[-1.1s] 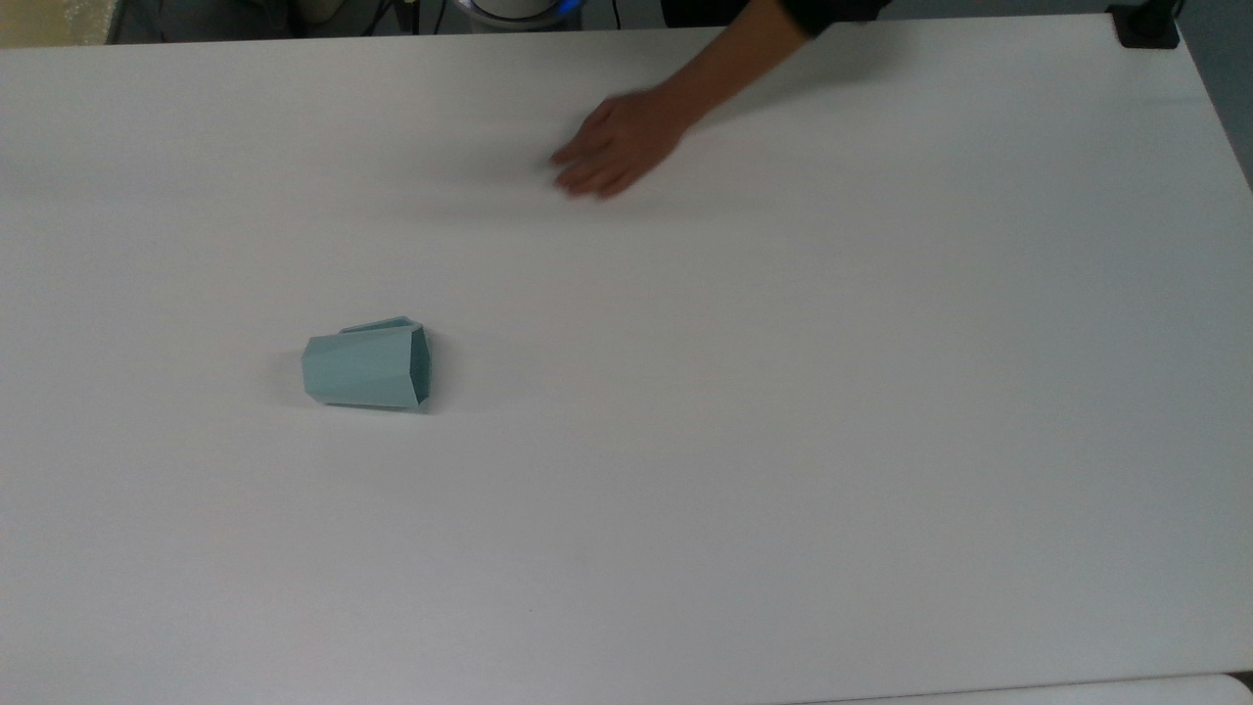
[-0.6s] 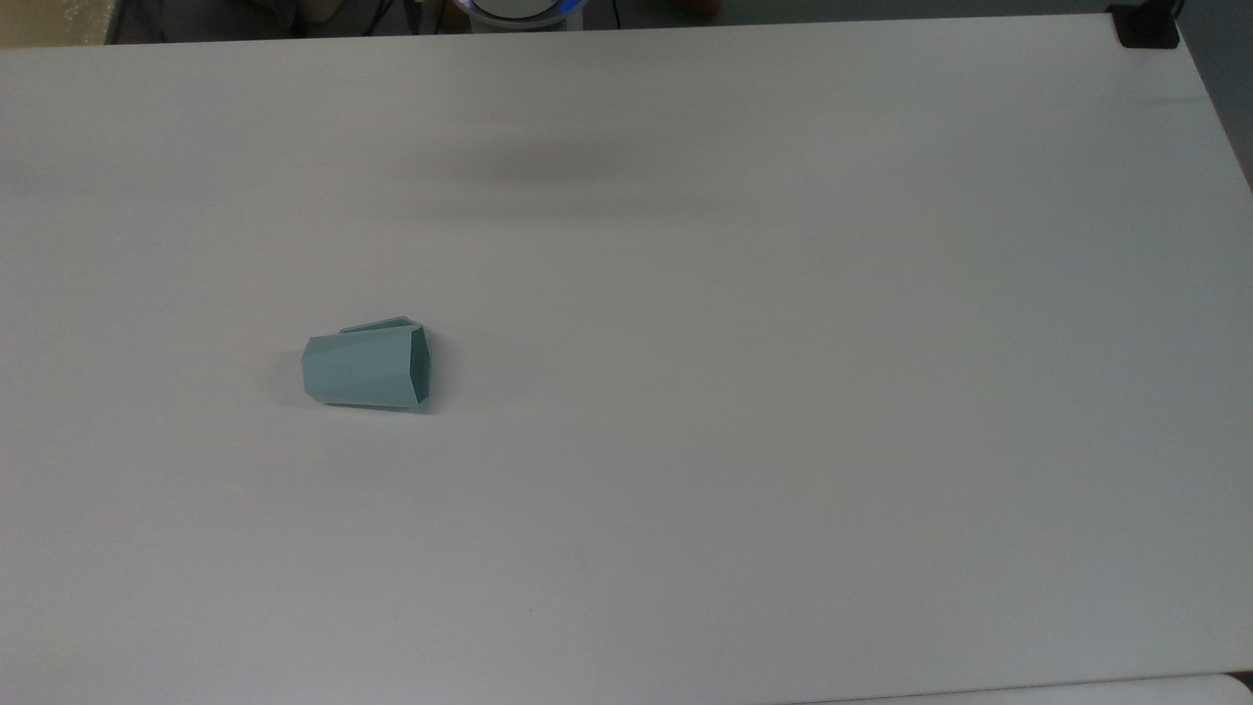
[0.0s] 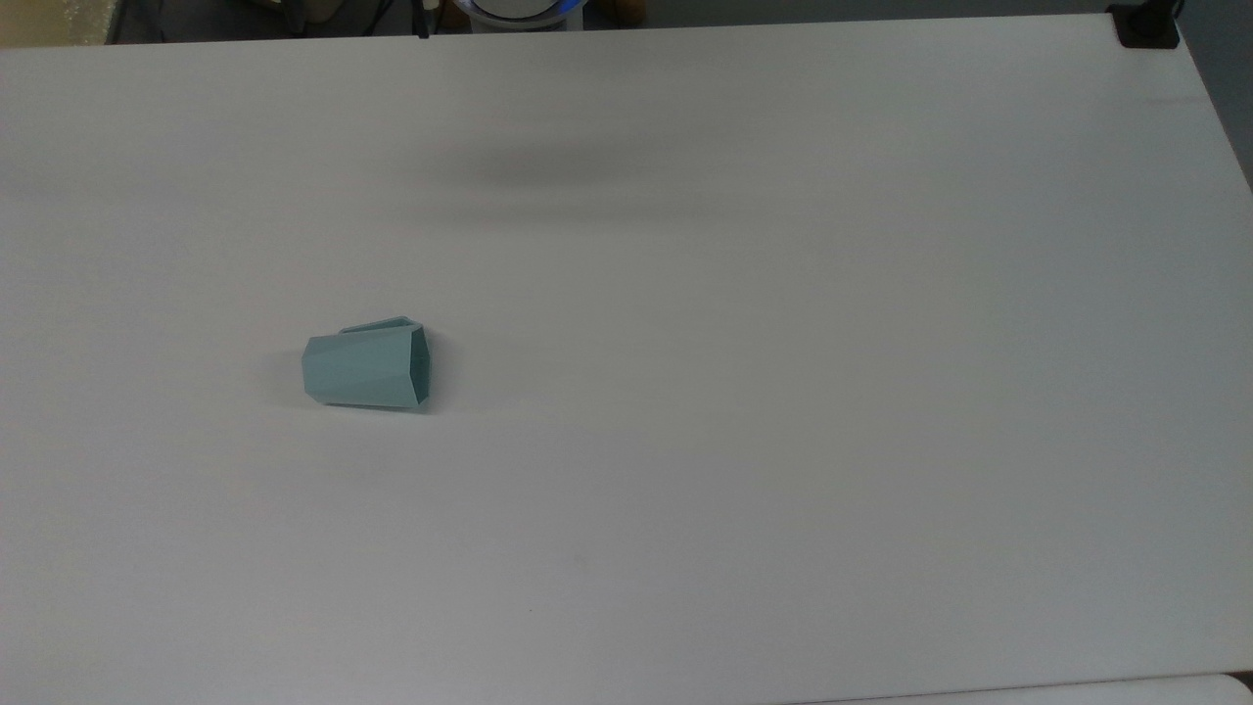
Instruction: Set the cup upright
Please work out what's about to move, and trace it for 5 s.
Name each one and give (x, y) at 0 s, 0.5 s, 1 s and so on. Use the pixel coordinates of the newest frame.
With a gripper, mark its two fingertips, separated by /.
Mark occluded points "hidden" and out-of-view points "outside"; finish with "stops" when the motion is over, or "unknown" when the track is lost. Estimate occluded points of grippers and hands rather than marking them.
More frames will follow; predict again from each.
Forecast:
teal hexagonal cup: (368, 366) (368, 366) (368, 366) (368, 366) (368, 366) (368, 366) (368, 368) (366, 373) (368, 370) (387, 311) (423, 200)
black robot gripper: outside (413, 141)/(529, 178) (451, 206)/(536, 258) (454, 267)/(518, 313) (425, 301)/(486, 343) (381, 322)/(446, 366) (356, 336)/(406, 370) (361, 357)/(375, 365) (357, 352)/(370, 360) (354, 291)/(365, 297) (373, 189)/(382, 192)

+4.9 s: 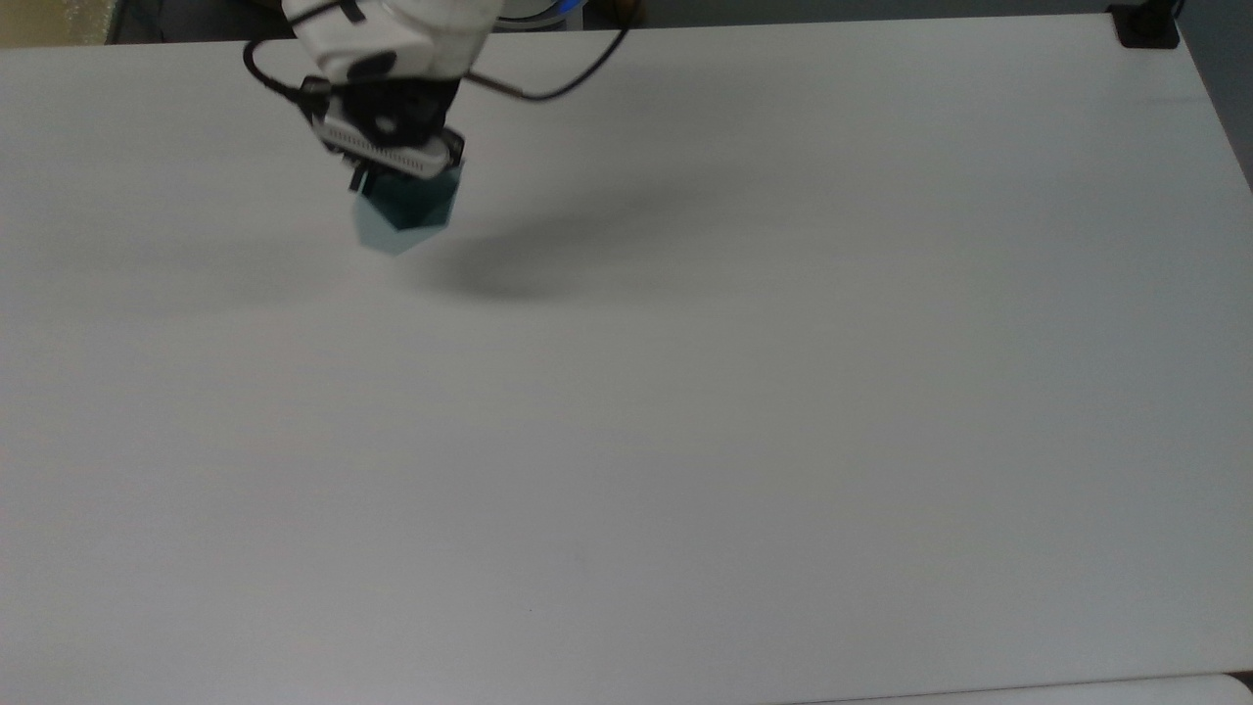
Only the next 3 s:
teal hexagonal cup: (405, 204) (472, 192) (478, 232) (490, 239) stops
black robot gripper: (352, 190)/(362, 194) (431, 189)/(439, 191) (435, 225)/(443, 225) (447, 235)/(457, 235) (427, 224)/(464, 233) (371, 153)/(452, 174) outside

